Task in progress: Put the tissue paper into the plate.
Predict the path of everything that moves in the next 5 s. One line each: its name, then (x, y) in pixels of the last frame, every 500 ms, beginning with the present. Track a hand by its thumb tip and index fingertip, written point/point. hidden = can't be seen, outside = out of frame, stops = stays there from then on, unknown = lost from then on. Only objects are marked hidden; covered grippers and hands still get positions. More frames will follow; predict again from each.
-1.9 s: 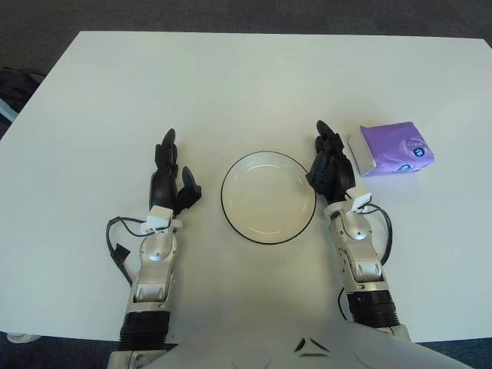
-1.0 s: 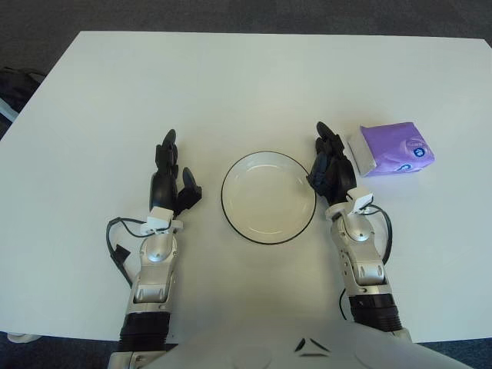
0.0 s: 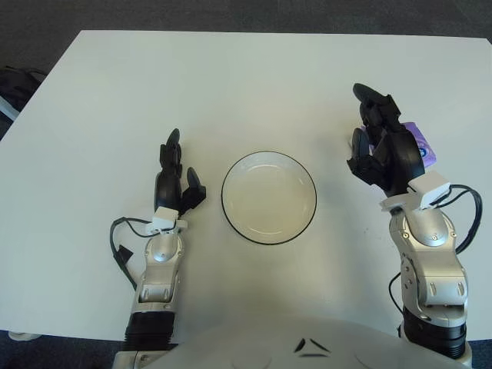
left robot hand: (191, 168)/(177, 130) (195, 167)/(181, 126) (198, 164)/(184, 123) (200, 162)/(185, 122) (200, 160)/(185, 121) (199, 161)/(185, 122) (198, 163)/(184, 123) (198, 165)/(184, 125) (198, 166)/(184, 126) (196, 165)/(183, 124) (194, 164)/(181, 123)
right robot hand: (357, 129)/(355, 85) (359, 109)/(361, 56) (374, 96)/(357, 44) (385, 95)/(353, 46) (389, 143)/(346, 84) (406, 166)/(349, 107) (411, 172)/(352, 117) (411, 172)/(358, 118) (412, 170)/(373, 120) (412, 169)/(380, 119) (408, 169)/(380, 118)

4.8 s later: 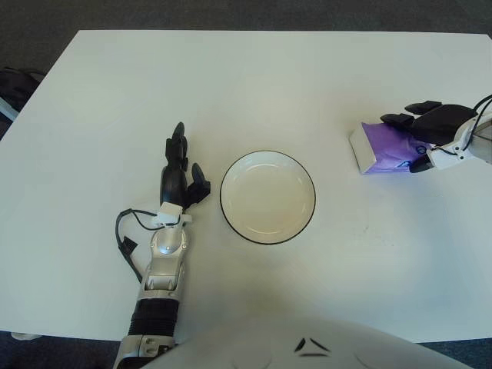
purple tissue pack: (391, 148) (388, 147) (385, 145) (380, 143) (367, 133) (365, 131) (366, 131) (356, 107) (340, 65) (328, 32) (329, 30)
right robot hand: (411, 169)/(382, 118) (405, 168)/(378, 117) (400, 167)/(373, 116) (391, 164)/(369, 114) (369, 152)/(364, 111) (367, 148)/(363, 110) (369, 149)/(364, 110) (360, 129)/(362, 83) (345, 94)/(358, 37) (334, 66)/(356, 0) (335, 65)/(357, 0)

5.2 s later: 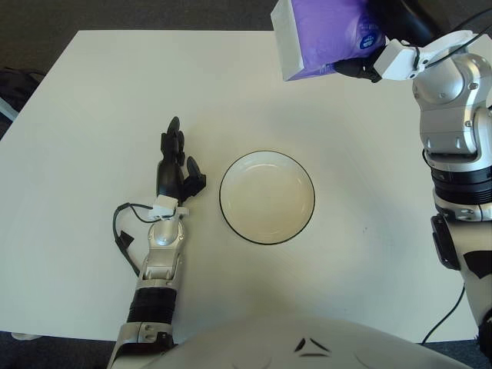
purple tissue pack: (329, 30) (329, 30) (329, 30) (329, 30) (299, 131) (268, 232) (261, 252) (254, 227) (242, 202) (239, 197) (242, 191)
right robot hand: (335, 65)/(357, 0) (335, 65)/(357, 0) (335, 65)/(357, 0) (335, 65)/(357, 0) (321, 154)/(303, 99) (306, 242)/(250, 198) (302, 260)/(238, 218) (292, 240)/(234, 194) (277, 219)/(229, 166) (274, 214)/(227, 162) (275, 208)/(230, 157)

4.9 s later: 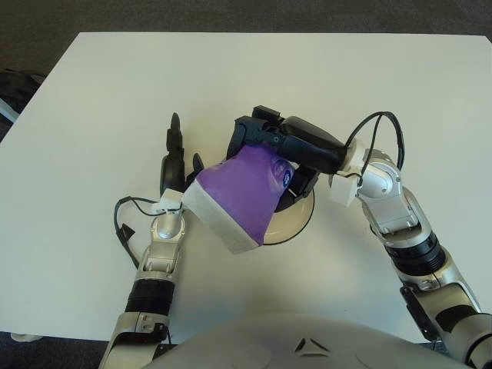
purple tissue pack: (241, 194) (246, 179) (252, 171) (259, 163) (261, 161) (275, 166) (282, 169) stops
right robot hand: (274, 211)/(228, 160) (276, 197)/(234, 147) (280, 190)/(241, 142) (284, 184)/(248, 136) (286, 181)/(250, 135) (301, 183)/(256, 138) (298, 186)/(244, 134) (297, 178)/(242, 117) (297, 167)/(245, 97) (306, 128)/(277, 51) (333, 80)/(334, 18)

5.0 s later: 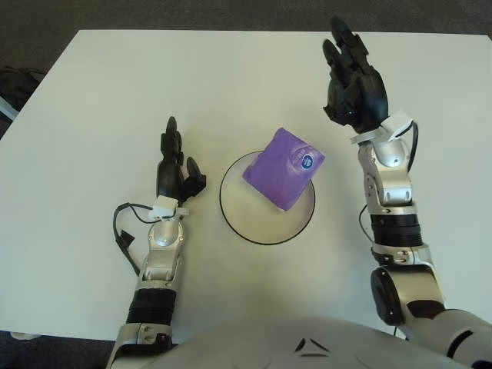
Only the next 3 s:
right robot hand: (333, 80)/(334, 18) (357, 118)/(364, 88) (351, 126)/(359, 99) (347, 132)/(353, 106) (344, 136)/(348, 108) (347, 145)/(347, 115) (347, 152)/(347, 120)

